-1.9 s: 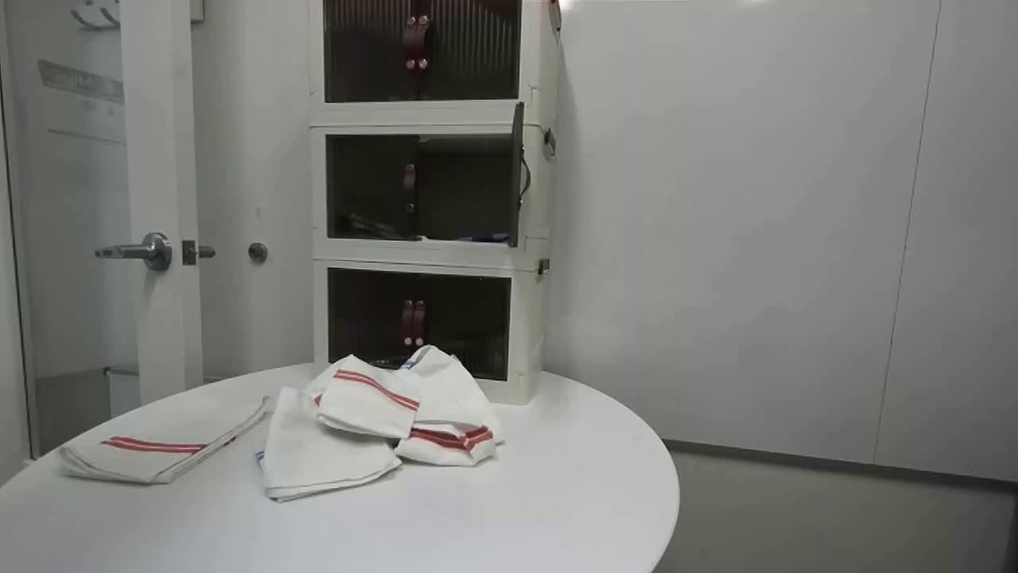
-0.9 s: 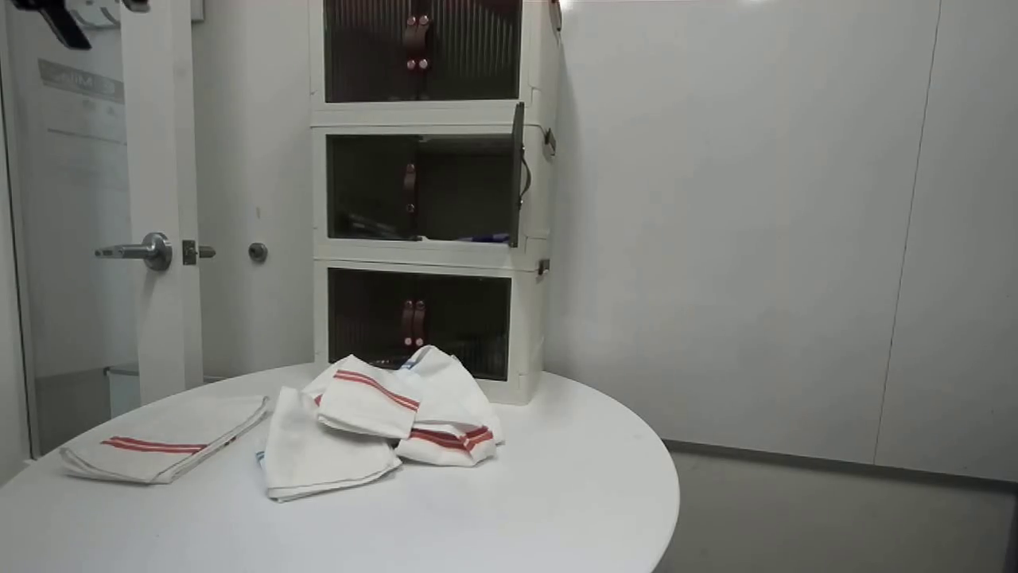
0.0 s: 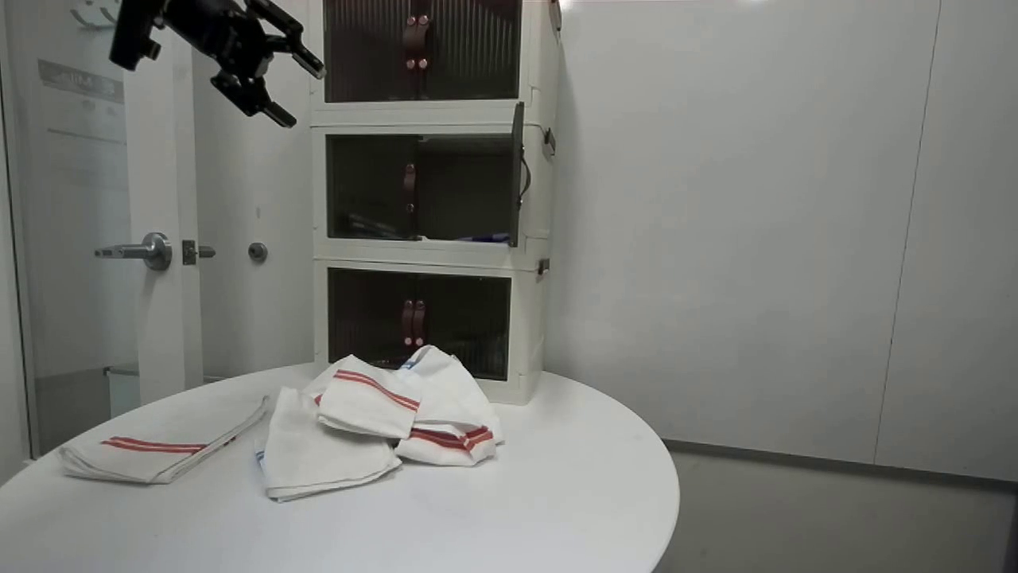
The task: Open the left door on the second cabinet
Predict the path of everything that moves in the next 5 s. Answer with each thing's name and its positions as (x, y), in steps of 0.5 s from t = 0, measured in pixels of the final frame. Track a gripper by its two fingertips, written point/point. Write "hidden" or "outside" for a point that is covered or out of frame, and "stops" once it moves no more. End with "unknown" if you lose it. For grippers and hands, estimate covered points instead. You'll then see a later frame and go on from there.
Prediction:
gripper: (322, 77)/(294, 123) (329, 83)/(304, 126) (329, 83)/(304, 126) (319, 91)/(294, 133) (307, 105)/(286, 145) (325, 109)/(311, 150) (343, 130)/(330, 167) (368, 143)/(355, 176) (386, 155)/(371, 184) (403, 162)/(388, 190) (413, 167)/(398, 194)

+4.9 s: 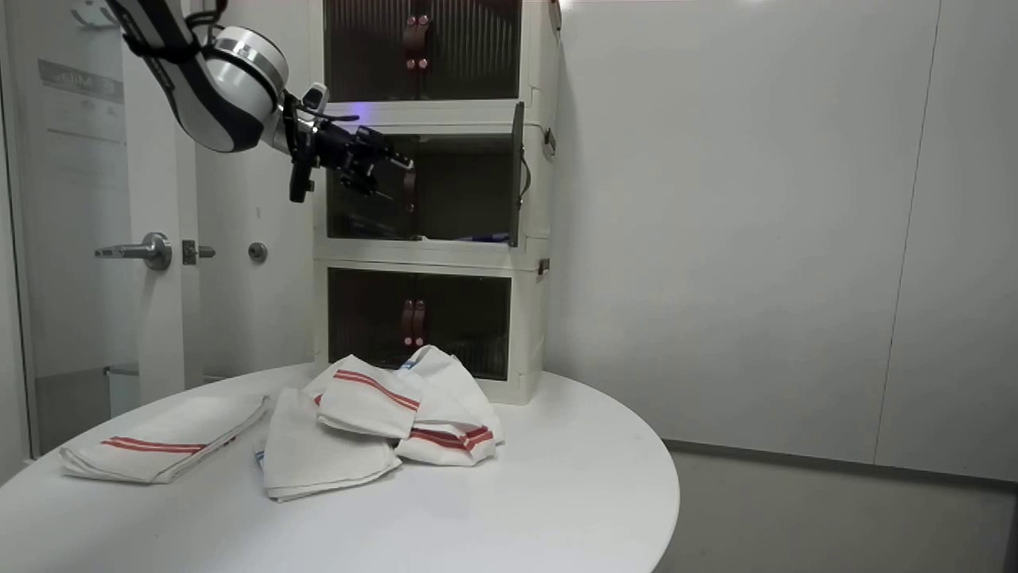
gripper: (411, 166)/(397, 194) (420, 166)/(406, 193) (422, 165)/(408, 193) (423, 167)/(409, 193) (424, 168)/(410, 193) (429, 161)/(414, 189) (435, 160)/(419, 189) (436, 166)/(422, 190) (426, 181)/(420, 189) (421, 186)/(419, 188) (417, 186)/(415, 188)

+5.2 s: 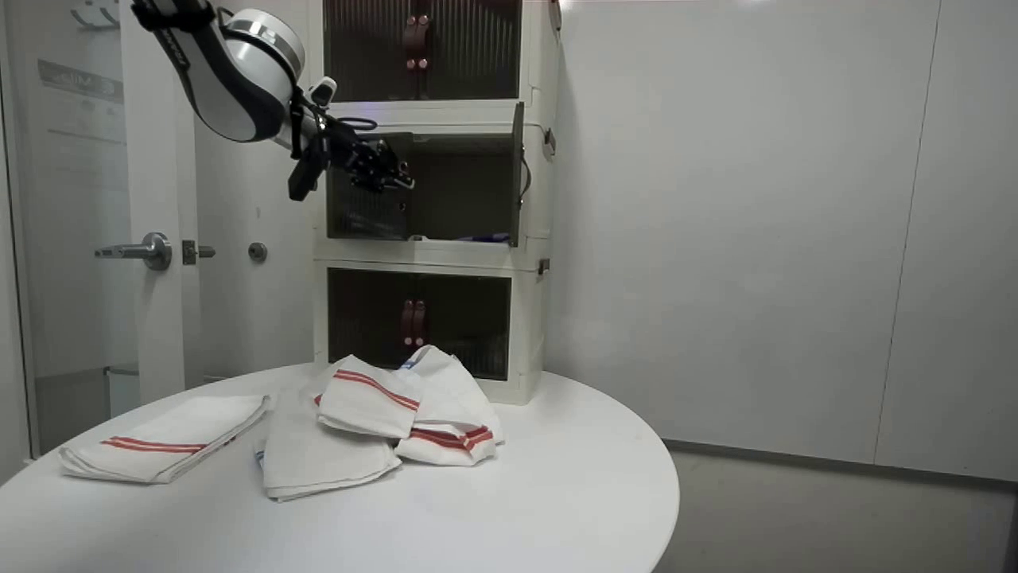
ribbed translucent cabinet door with brown strap handle: (367, 186) (364, 185) (361, 185) (354, 183) (347, 181) (340, 181) (334, 180) (319, 178) (305, 177) (290, 177) (314, 177)
gripper: (412, 185)/(410, 187) (403, 184)/(401, 185) (397, 183)/(395, 185) (380, 183)/(368, 196) (361, 181)/(338, 206) (356, 179)/(332, 203) (328, 173)/(299, 191) (308, 172)/(276, 187) (285, 171)/(252, 186) (230, 166)/(192, 183) (201, 147)/(162, 167)

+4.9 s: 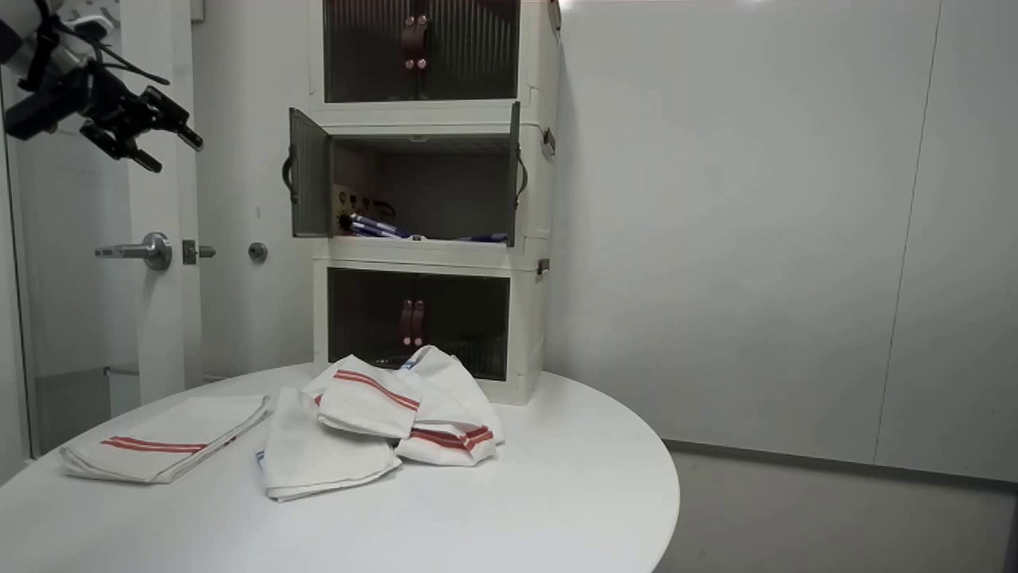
ribbed translucent cabinet door with brown strap handle: (310, 177) (336, 180) (337, 180) (332, 180) (326, 178) (325, 178) (324, 178) (321, 178) (286, 177) stops
gripper: (201, 149)/(162, 169) (206, 142)/(167, 163) (225, 112)/(177, 124) (297, 95)/(253, 101) (331, 95)/(289, 95) (345, 95)/(305, 94) (351, 126)/(310, 127) (335, 142)/(291, 143) (325, 146)/(278, 147) (338, 148)/(291, 150) (341, 148)/(294, 150)

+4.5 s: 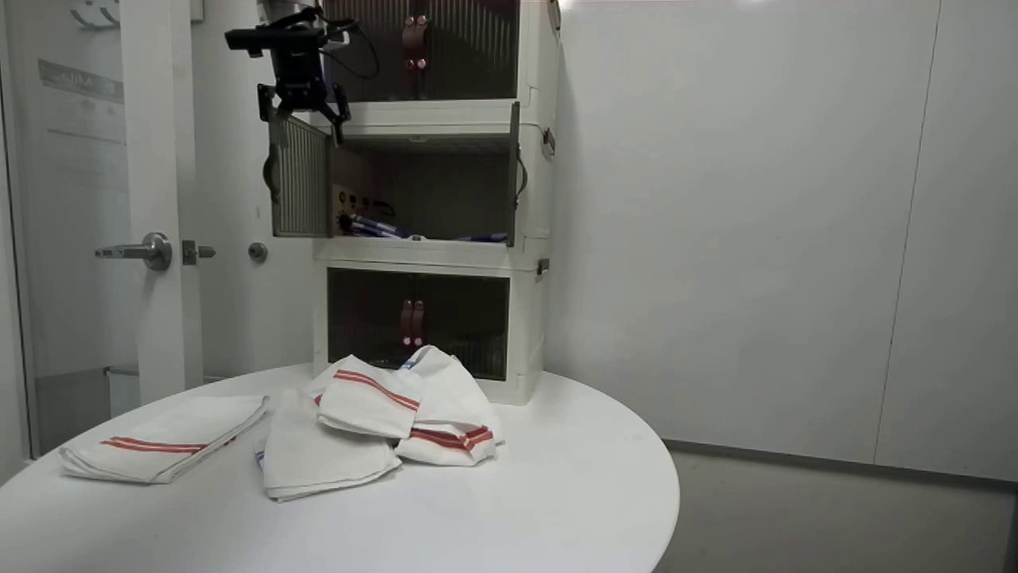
gripper: (339, 148)/(291, 150) (340, 148)/(292, 150) (310, 146)/(259, 146) (301, 140)/(249, 139) (274, 104)/(223, 103) (254, 42)/(211, 44) (310, 26)/(277, 35) (350, 53)/(320, 66) (360, 63)/(332, 78) (348, 78)/(317, 93) (339, 115)/(306, 121)

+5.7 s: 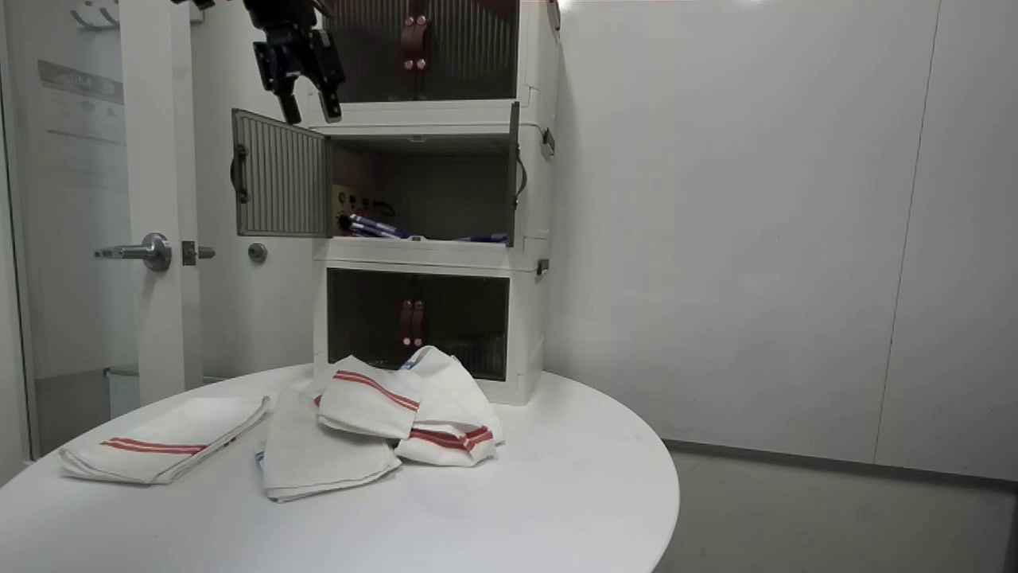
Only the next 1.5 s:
gripper: (337, 122)/(300, 124) (336, 136)/(277, 137) (378, 119)/(300, 127) (385, 102)/(308, 113)

